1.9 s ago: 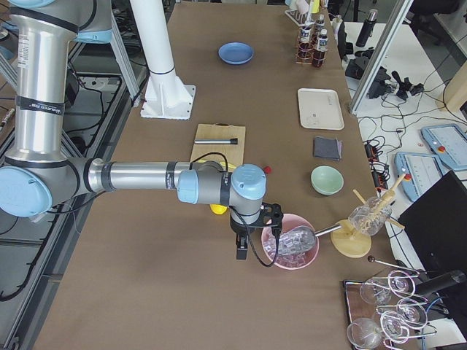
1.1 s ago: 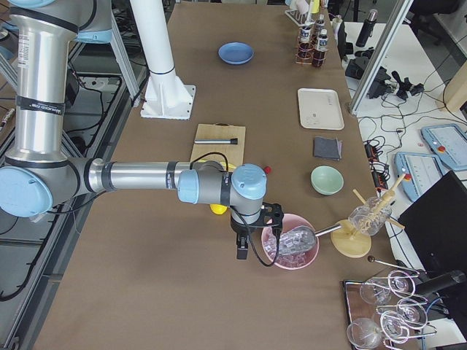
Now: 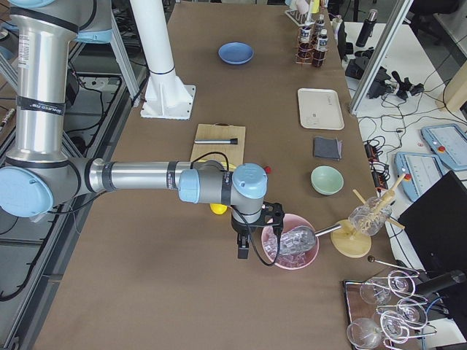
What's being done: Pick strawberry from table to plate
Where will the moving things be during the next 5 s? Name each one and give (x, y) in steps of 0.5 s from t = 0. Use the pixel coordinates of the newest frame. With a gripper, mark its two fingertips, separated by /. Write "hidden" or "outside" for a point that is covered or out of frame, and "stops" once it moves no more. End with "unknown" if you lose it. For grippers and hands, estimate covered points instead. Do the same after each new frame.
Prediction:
blue plate: (236, 53) (236, 53) (236, 53) (236, 53) (236, 53) (236, 53) (237, 55) (241, 60) (248, 81) (254, 98) (256, 102)
robot's left gripper: outside outside (268, 8)/(263, 11) (258, 26)/(253, 30) (248, 40)/(243, 43) (244, 45)/(240, 48) (241, 49)/(240, 50) (244, 53)/(244, 53) (254, 72)/(254, 72) (256, 92)/(256, 92) (258, 95)/(258, 95)

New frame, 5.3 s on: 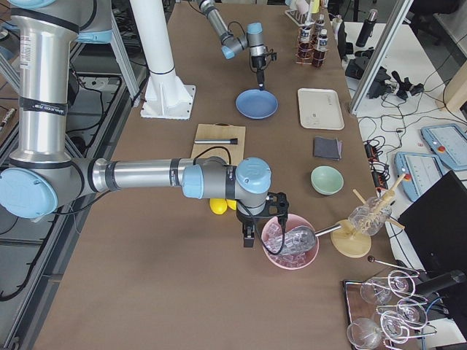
robot's left gripper: (262, 89)/(261, 91) (273, 60)/(270, 62) (280, 32)/(274, 37) (279, 5)/(272, 10) outside outside stops
robot's right gripper: (248, 215)/(249, 240) (263, 193)/(265, 217) (274, 166)/(274, 187) (275, 156)/(274, 175) (274, 149)/(275, 167) (271, 151)/(271, 167) (272, 159)/(272, 174) (270, 160)/(269, 175) (269, 161)/(267, 175) stops

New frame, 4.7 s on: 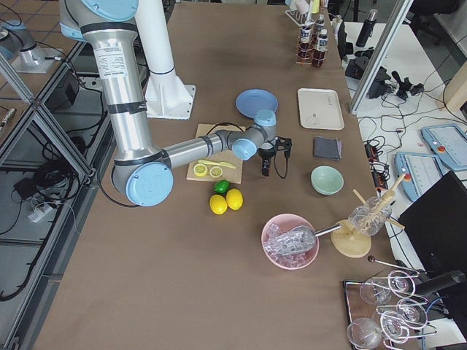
red strawberry: hidden hidden hidden (267, 129) (257, 107) (256, 102) stops
robot's right gripper: (267, 163)/(266, 175) (267, 166)/(266, 173) (270, 156)/(269, 161) (270, 127)/(269, 132) (257, 104)/(255, 109) (255, 100)/(253, 105) (257, 101)/(256, 105) (258, 101)/(256, 105) (258, 102)/(256, 106) (260, 97)/(255, 107) (266, 103)/(263, 112)

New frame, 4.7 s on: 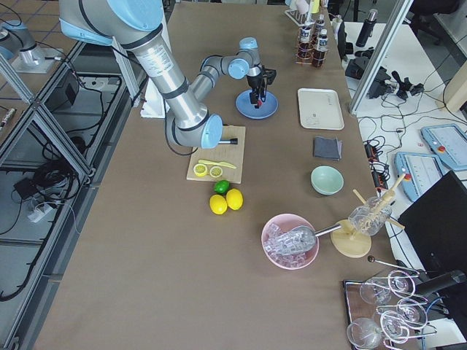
robot's right gripper: (263, 99)/(258, 109) (267, 109)/(266, 119) (272, 136)/(275, 149) (267, 183)/(272, 203) (245, 220)/(247, 244) (237, 227)/(237, 252) stops

